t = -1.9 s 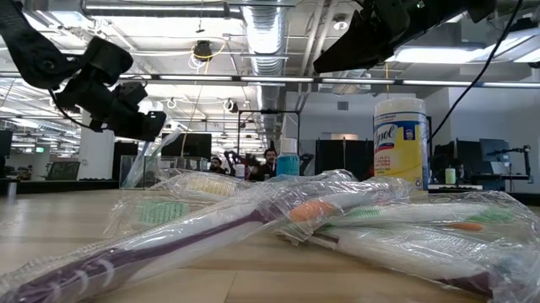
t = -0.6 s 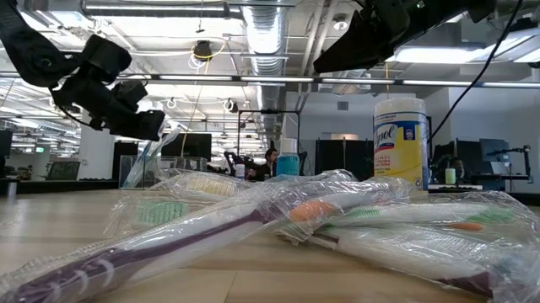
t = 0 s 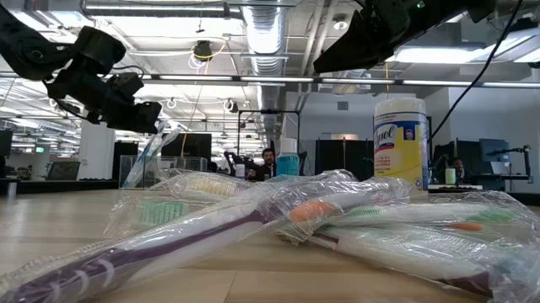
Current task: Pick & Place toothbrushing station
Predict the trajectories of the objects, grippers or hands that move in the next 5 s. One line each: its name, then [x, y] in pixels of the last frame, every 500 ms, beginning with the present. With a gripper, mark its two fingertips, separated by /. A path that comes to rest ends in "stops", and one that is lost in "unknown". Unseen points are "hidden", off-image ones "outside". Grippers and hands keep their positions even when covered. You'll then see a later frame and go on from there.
robot's left gripper: [145, 130]/[156, 132] [153, 123]/[162, 123] [176, 117]/[180, 113] [186, 87]/[185, 78] [200, 84]/[197, 74] [216, 90]/[213, 80] [244, 107]/[243, 100] [269, 119]/[271, 113] [283, 136]/[287, 132] stops

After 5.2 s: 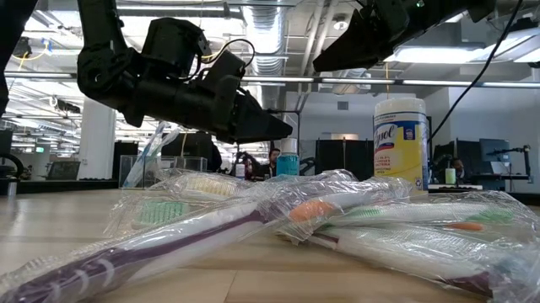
blue mouthwash bottle: [288, 163] [288, 163] [288, 163] [288, 163] [288, 163] [288, 163] [289, 163] [254, 143] [218, 122] [195, 128] [180, 128]
robot's left gripper: [287, 135]/[291, 131] [287, 134]/[291, 130] [293, 127]/[297, 122] [300, 155]/[306, 153] [301, 147]/[306, 144] [301, 147]/[305, 144] [301, 147]/[304, 146] [290, 150]/[294, 149] [226, 103]/[229, 100] [195, 108]/[199, 106] [186, 115]/[191, 114]

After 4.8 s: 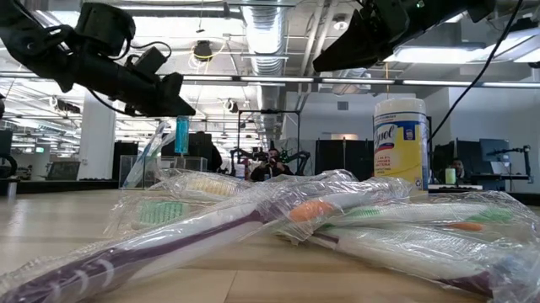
blue mouthwash bottle: [181, 131] [177, 122] [165, 127] [160, 138] [158, 151] [159, 158] [159, 160] [158, 163] [159, 168] stops
robot's left gripper: [188, 114]/[193, 113] [181, 106]/[186, 105] [167, 113]/[173, 113] [167, 123]/[173, 123] [164, 139]/[170, 139] [165, 148]/[171, 149] [165, 148]/[171, 149] [164, 148]/[172, 149] [164, 148]/[172, 149] [169, 131]/[177, 130] [204, 122]/[208, 119]

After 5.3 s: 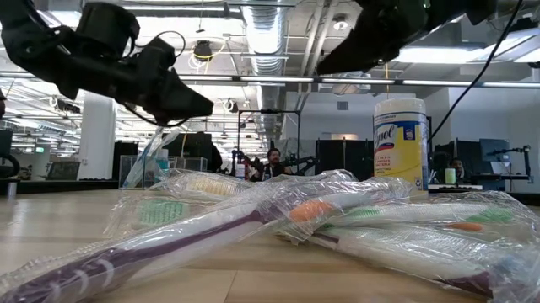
wrapped orange toothbrush: [348, 201] [348, 201] [348, 201] [338, 202] [337, 203] [354, 199] [344, 205] [334, 212] [341, 215] [327, 191] [303, 142]
robot's left gripper: [212, 112]/[213, 107] [211, 103]/[208, 96] stops
robot's right gripper: [319, 68]/[317, 72] [366, 96]/[359, 101] [402, 169]/[392, 172] [410, 183]/[400, 187] [416, 187]/[406, 191] [404, 217]/[395, 220] [401, 197]/[390, 203] [389, 190]/[381, 194] [379, 188]/[379, 188] [328, 143]/[328, 143] [285, 83]/[285, 83]

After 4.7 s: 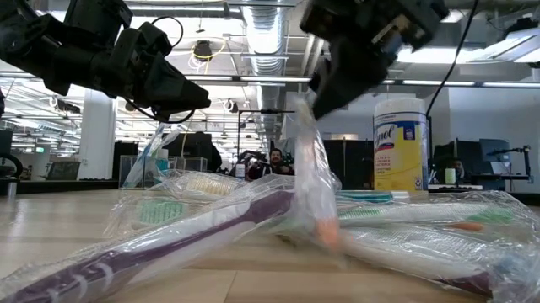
wrapped orange toothbrush: [315, 175] [295, 120] [256, 102] [235, 84] [227, 72] [230, 69] [231, 69] [232, 70] [220, 77] [200, 87] [189, 91]
robot's left gripper: [210, 103]/[208, 96] [211, 91]/[208, 81] [214, 74]/[210, 62] [214, 62]/[210, 49] [220, 45]/[215, 31] [235, 52]/[230, 39] [234, 44]/[233, 41] [234, 46]/[234, 45] [218, 58]/[218, 58] [199, 69]/[199, 68] [191, 65]/[191, 65]
robot's right gripper: [309, 118]/[309, 118] [272, 67]/[272, 67] [253, 34]/[253, 34] [241, 24]/[241, 24] [233, 13]/[233, 13] [235, 19]/[235, 19] [235, 19]/[235, 19] [235, 20]/[236, 20] [245, 23]/[246, 26] [246, 22]/[246, 26] [258, 51]/[258, 55]

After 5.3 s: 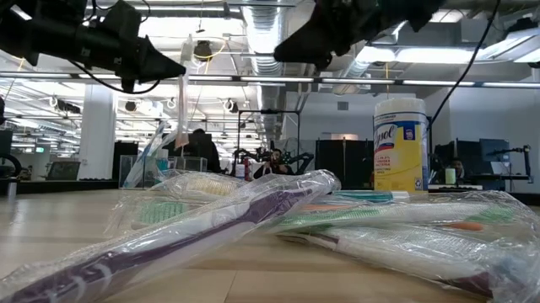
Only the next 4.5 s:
wrapped orange toothbrush: [183, 93] [168, 103] [153, 113] [141, 119] [142, 131] [140, 138] [137, 145] [134, 151] stops
robot's left gripper: [184, 72]/[185, 72] [169, 84]/[169, 84] [158, 87]/[158, 87] [144, 92]/[144, 92] [148, 104]/[148, 104] [148, 118]/[148, 118] [144, 127]/[144, 127] [137, 134]/[138, 134] [132, 133]/[139, 133] [129, 129]/[143, 130]
robot's right gripper: [275, 52]/[274, 56] [302, 47]/[300, 51] stops

